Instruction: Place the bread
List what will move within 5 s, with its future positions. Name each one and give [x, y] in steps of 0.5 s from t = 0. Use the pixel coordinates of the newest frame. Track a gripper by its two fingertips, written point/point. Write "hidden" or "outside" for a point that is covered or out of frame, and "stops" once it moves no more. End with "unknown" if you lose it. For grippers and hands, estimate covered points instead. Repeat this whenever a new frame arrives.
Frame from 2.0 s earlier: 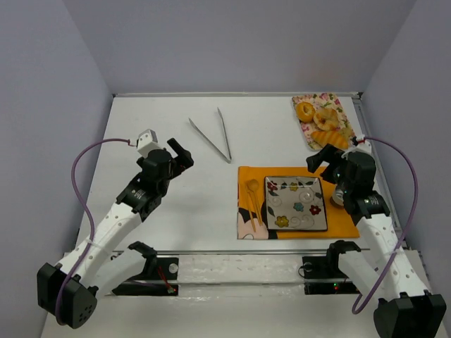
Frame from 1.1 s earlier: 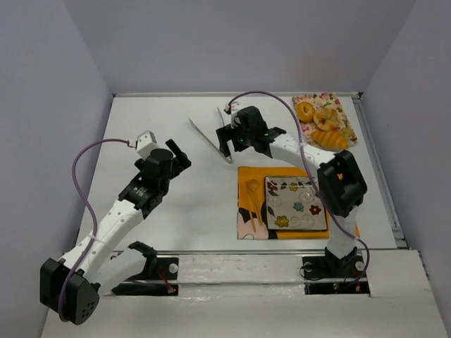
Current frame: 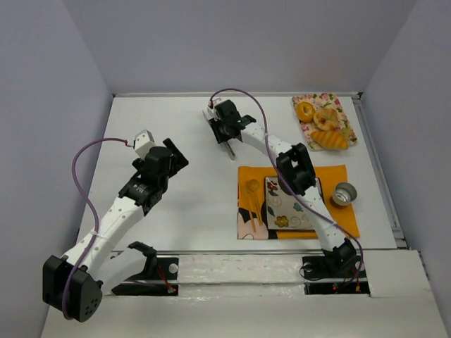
metal tongs: [220, 132] [245, 127] [335, 152] [347, 158] [347, 161] [344, 154] [340, 154] [338, 156] [343, 144] [334, 153] [318, 172]
striped croissant: [329, 139] [329, 139] [329, 139] [329, 139] [328, 139] [322, 137] [322, 137] [323, 136] [323, 126] [309, 132] [283, 152]
robot's left gripper: [160, 167]/[181, 154] [164, 159]/[185, 146] [171, 154]/[192, 144] [169, 151]/[191, 140] [171, 150]/[192, 140] [173, 151]/[194, 141] stops
robot's right gripper: [217, 139]/[224, 136] [243, 131]/[251, 128] [331, 150]/[343, 155] [341, 158]/[354, 167] [340, 158]/[350, 169] [337, 154]/[345, 163] [333, 156]/[341, 166] [333, 159]/[337, 163] [340, 147]/[344, 150] [335, 149]/[338, 152] [316, 173]/[318, 175]

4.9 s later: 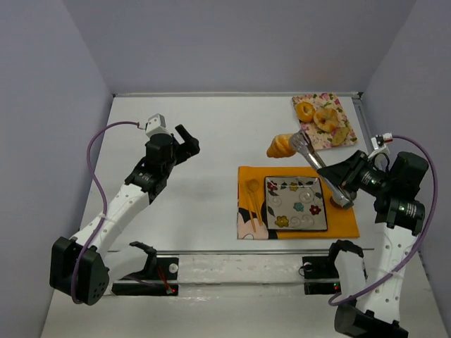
metal tongs: [319, 167] [313, 201] [317, 205] [322, 201] [334, 175] [353, 144] [351, 138] [351, 136] [356, 129] [335, 158] [313, 196]
striped croissant: [284, 146] [280, 192] [290, 199] stops
bread slice: [340, 136] [340, 136] [340, 136] [340, 136] [340, 136] [340, 136] [340, 136] [347, 131] [360, 117] [325, 143] [292, 183]
robot's right gripper: [319, 168]/[321, 170] [311, 199]/[313, 203] [313, 204]/[317, 209] [316, 201]/[325, 213] [324, 173]/[330, 182] [349, 141]/[357, 149] [349, 133]/[357, 139] [346, 141]/[348, 143] [353, 130]/[355, 131] [335, 152]/[336, 153] [309, 203]/[310, 204]

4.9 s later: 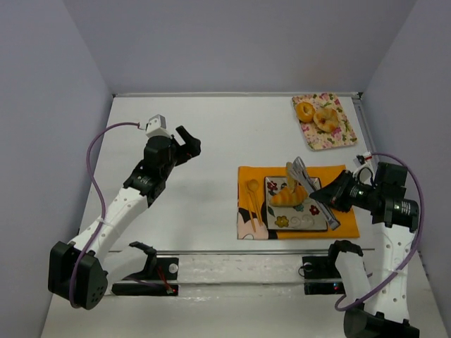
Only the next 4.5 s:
metal tongs: [314, 192] [312, 208] [310, 212] [312, 208] [317, 192] [309, 152] [284, 139] [266, 137] [261, 139] [261, 139]
bread slice: [291, 177] [295, 196] [289, 206] [288, 211] stops
robot's left gripper: [178, 149]/[199, 141] [178, 149]/[199, 141] [178, 149]/[199, 141] [178, 149]/[199, 141] [179, 149]/[199, 140] [174, 148]/[195, 139] [170, 151]/[191, 142] [170, 153]/[192, 143] [167, 152]/[188, 141] [162, 159]/[182, 147]
robot's right gripper: [311, 193]/[312, 194] [309, 209]/[310, 210] [305, 215]/[307, 218] [305, 212]/[310, 219] [313, 197]/[319, 203] [310, 155]/[315, 160] [273, 125]/[280, 127] [259, 136]/[280, 137] [272, 117]/[295, 120] [307, 168]/[330, 178]

